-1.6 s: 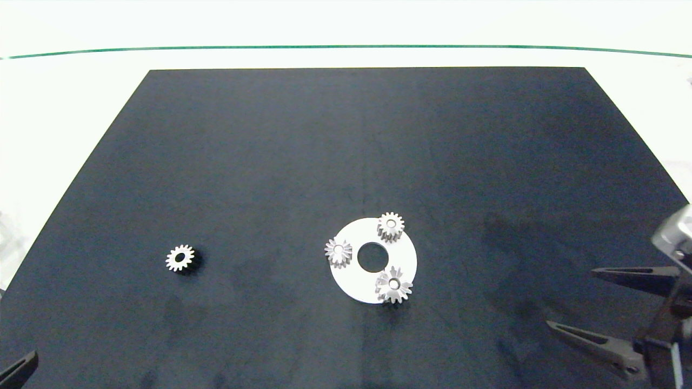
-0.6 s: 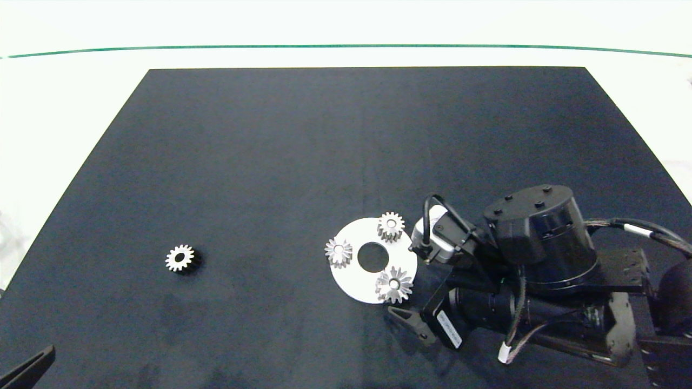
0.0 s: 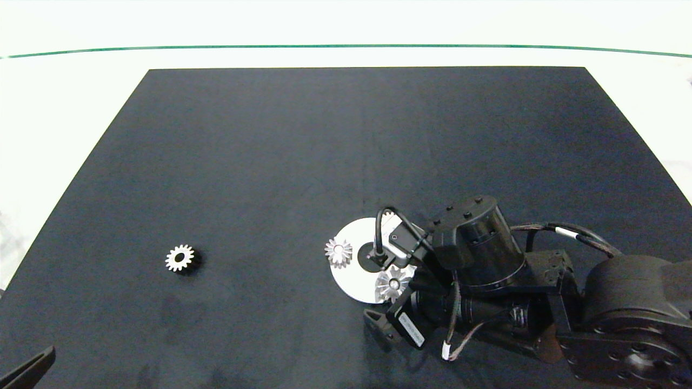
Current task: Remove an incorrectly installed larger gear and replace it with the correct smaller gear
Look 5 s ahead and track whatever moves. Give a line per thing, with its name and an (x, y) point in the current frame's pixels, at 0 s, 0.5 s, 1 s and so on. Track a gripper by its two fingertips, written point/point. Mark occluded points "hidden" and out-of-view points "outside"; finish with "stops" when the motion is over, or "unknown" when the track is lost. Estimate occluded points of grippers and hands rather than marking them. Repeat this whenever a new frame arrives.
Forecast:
large silver gear: (394, 286) (393, 286) (393, 285) (393, 284) (391, 285) (389, 287) (398, 281) (444, 264) (489, 247) (503, 252) (504, 257)
robot's left gripper: outside/(47, 359) outside/(48, 361) outside/(48, 361) outside/(50, 365) outside/(50, 364) outside/(50, 364) outside/(51, 364) outside/(52, 364) outside/(55, 367) outside/(58, 364) outside/(61, 366)
robot's right gripper: (370, 307)/(409, 260) (372, 301)/(405, 262) (376, 295)/(402, 264) (379, 291)/(398, 268) (381, 287)/(394, 271) (376, 292)/(389, 276) (379, 284)/(392, 267) (420, 265)/(434, 249) (483, 255)/(498, 244) (490, 254)/(506, 245) (473, 266)/(522, 241)

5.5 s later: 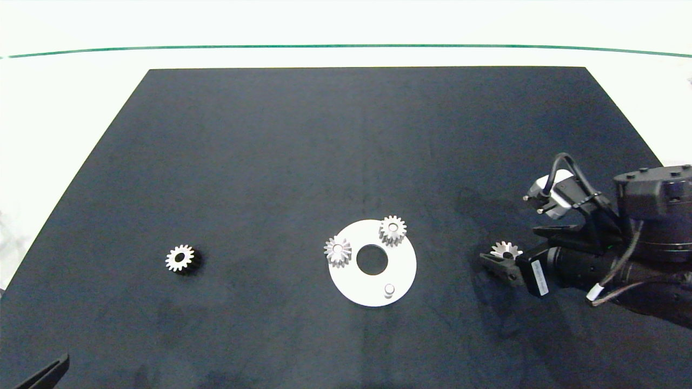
robot's left gripper: outside/(62, 365) (43, 302)/(122, 331) (128, 274)/(190, 305) (146, 262)/(205, 282) (156, 250)/(213, 266) (159, 256)/(215, 270) (164, 256)/(216, 269) (170, 255)/(213, 266) (175, 258)/(210, 267) (181, 259)/(207, 265) (185, 260)/(203, 264)
robot's right gripper: (484, 255)/(536, 229) (564, 246)/(632, 216) (621, 236)/outside (627, 236)/outside (629, 240)/outside (630, 241)/outside (629, 244)/outside (628, 246)/outside stops

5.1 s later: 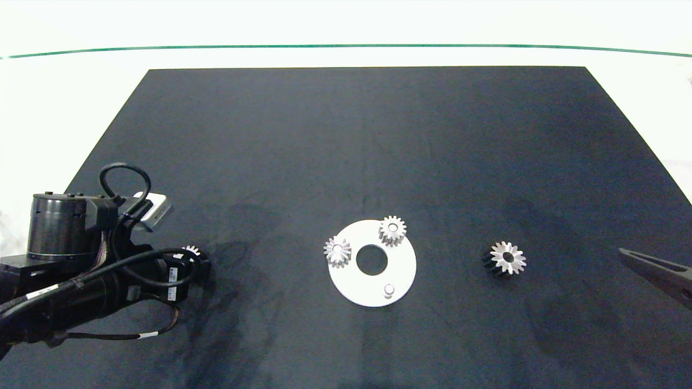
small silver gear: (189, 259) (190, 262) (190, 266) (192, 275) (211, 303) (269, 305) (328, 302) (354, 306) hidden hidden hidden
robot's left gripper: (186, 260)/(202, 264) (191, 262)/(198, 264) (190, 256)/(197, 258) (198, 279)/(204, 283) (212, 305)/(218, 312) (282, 297)/(289, 305) (328, 300)/(335, 308) (354, 300)/(361, 308) (378, 299)/(384, 307) (404, 301)/(410, 309) (406, 295)/(412, 302)
robot's right gripper: (626, 249)/outside (626, 249)/outside (625, 251)/outside (625, 250)/outside (637, 252)/outside (674, 258)/outside outside outside outside outside outside

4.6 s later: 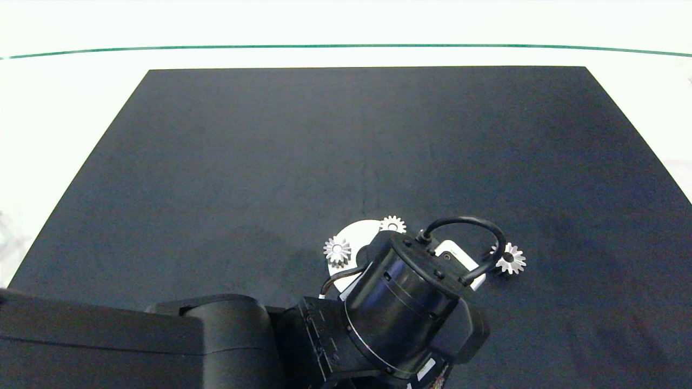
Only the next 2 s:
robot's left gripper: (408, 303)/(414, 310) (403, 291)/(408, 298) (393, 290)/(399, 297) (386, 286)/(392, 292) (363, 263)/(411, 321)

